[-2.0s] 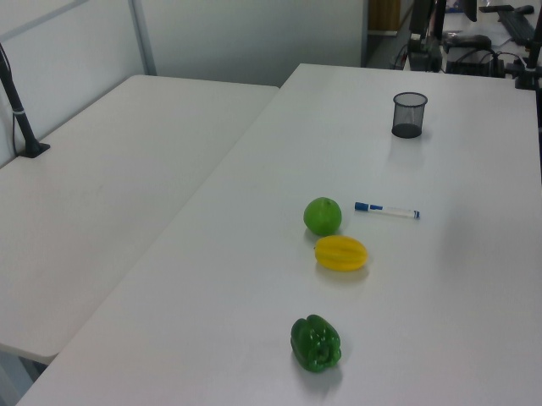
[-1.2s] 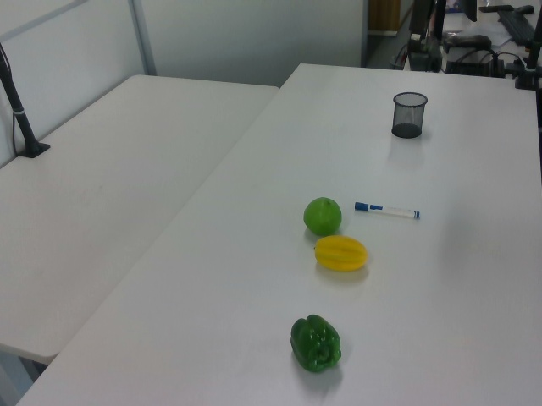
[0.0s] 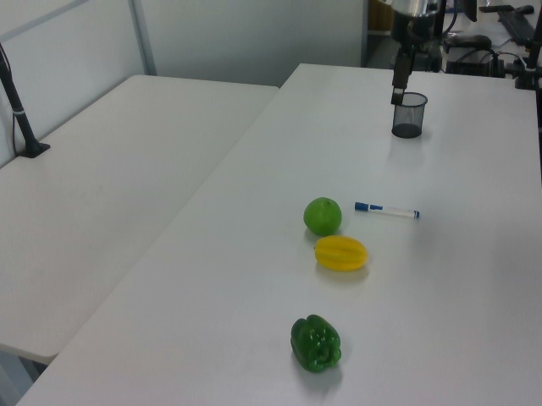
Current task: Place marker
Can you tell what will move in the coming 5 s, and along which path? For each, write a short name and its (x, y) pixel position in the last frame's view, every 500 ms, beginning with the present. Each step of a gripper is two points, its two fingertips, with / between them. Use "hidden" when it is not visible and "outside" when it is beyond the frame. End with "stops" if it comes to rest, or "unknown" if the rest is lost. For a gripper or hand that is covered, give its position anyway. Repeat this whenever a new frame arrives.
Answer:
white marker with blue cap: (387, 211) (387, 211) (387, 211) (387, 211) (387, 211) (390, 200) (397, 177) (418, 119) (449, 65) (444, 40) (420, 49)
gripper: (402, 89)/(397, 104) (386, 134)/(380, 151) (377, 165)/(371, 182) (372, 193)/(367, 208) (375, 206)/(373, 215) (375, 209)/(374, 213) (380, 183)/(380, 187) (403, 119)/(402, 122) (431, 65)/(430, 66) (430, 36)/(428, 37) (408, 43)/(405, 45)

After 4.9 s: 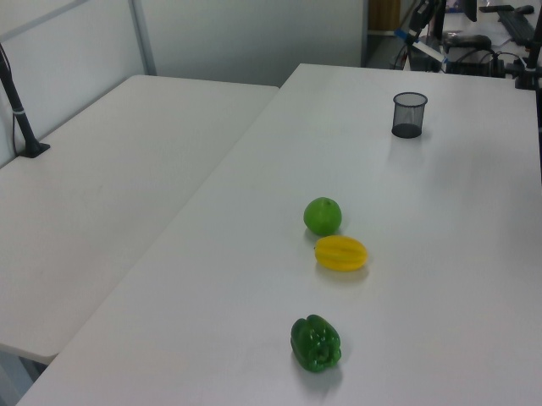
white marker with blue cap: (422, 47) (410, 59) (405, 69) (405, 78) (405, 98) (405, 110) stops
gripper: (410, 42)/(408, 43) (399, 54)/(397, 56) (397, 61)/(394, 64) (397, 73)/(394, 76) (398, 73)/(391, 79) (402, 67)/(386, 81) (416, 53)/(400, 64) (432, 30)/(415, 33) (432, 22)/(413, 24) (423, 40)/(405, 49) (413, 47)/(403, 60)

